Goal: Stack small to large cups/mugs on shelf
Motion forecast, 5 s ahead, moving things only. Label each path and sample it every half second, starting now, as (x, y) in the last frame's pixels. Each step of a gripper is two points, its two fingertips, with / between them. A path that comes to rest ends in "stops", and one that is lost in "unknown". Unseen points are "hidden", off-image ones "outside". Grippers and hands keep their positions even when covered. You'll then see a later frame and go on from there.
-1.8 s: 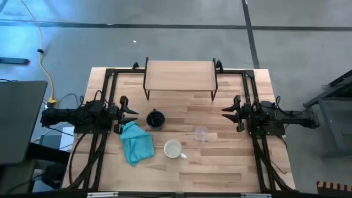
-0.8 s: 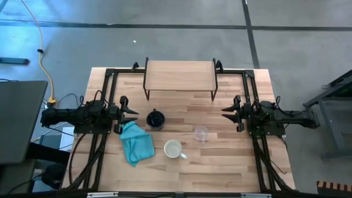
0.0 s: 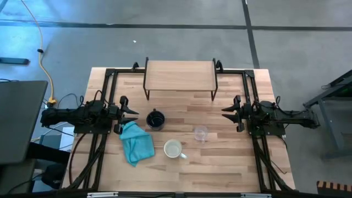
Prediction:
robot's left gripper: (139, 115)/(138, 119) (139, 115)/(138, 119) (139, 115)/(138, 119) (139, 115)/(138, 119) (138, 113)/(138, 117) (137, 115)/(136, 118) (137, 108)/(136, 110) (137, 104)/(137, 106) (134, 106)/(133, 108) (133, 106)/(131, 108) (135, 110)/(133, 112)
robot's right gripper: (222, 114)/(221, 110) (222, 114)/(221, 110) (222, 114)/(221, 110) (222, 114)/(221, 110) (221, 114)/(221, 110) (222, 114)/(221, 111) (225, 111)/(223, 110) (223, 108)/(222, 106) (229, 100)/(228, 97) (210, 108)/(210, 104) (209, 122)/(209, 118)

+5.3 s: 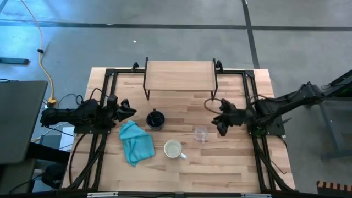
small clear plastic cup: (201, 133) (201, 133) (201, 133) (201, 133) (201, 133) (201, 133) (201, 133) (201, 133) (200, 132) (200, 130) (199, 125)
robot's right gripper: (211, 122)/(213, 120) (209, 128)/(212, 125) (210, 127)/(213, 126) (205, 127)/(208, 125) (202, 127)/(203, 124) (201, 127)/(202, 123) (199, 127)/(199, 124) (199, 127)/(199, 124) (200, 125)/(200, 125) (200, 121)/(200, 120) (199, 116)/(199, 116)

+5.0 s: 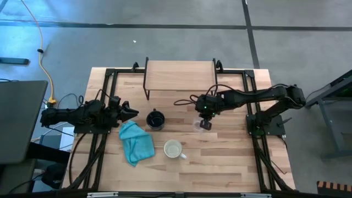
small clear plastic cup: (199, 125) (199, 124) (200, 124) (200, 117) (203, 102) (206, 81) (203, 72) stops
robot's right gripper: (199, 116)/(199, 116) (200, 117)/(200, 117) (203, 114)/(203, 114) (204, 107)/(204, 107) (207, 89)/(207, 89) (214, 73)/(214, 73) (208, 63)/(208, 63) (205, 61)/(205, 61) (204, 59)/(204, 59) stops

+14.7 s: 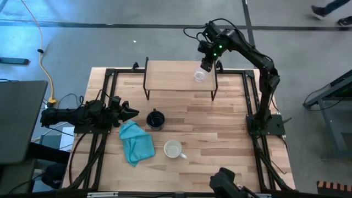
robot's left gripper: (139, 112)/(138, 114) (139, 112)/(138, 114) (139, 112)/(138, 114) (139, 112)/(138, 114) (139, 115)/(137, 116) (136, 118)/(134, 119) (137, 118)/(135, 119) (140, 114)/(139, 116) (141, 114)/(140, 116) (142, 114)/(143, 116) (147, 115)/(148, 118)
robot's right gripper: (201, 66)/(204, 61) (204, 64)/(206, 59) (208, 69)/(210, 63) (215, 78)/(215, 72) (216, 92)/(215, 85) (216, 101)/(215, 94) (216, 103)/(215, 96) (208, 101)/(209, 94) (204, 105)/(204, 98) (202, 103)/(203, 96) (202, 102)/(202, 95)

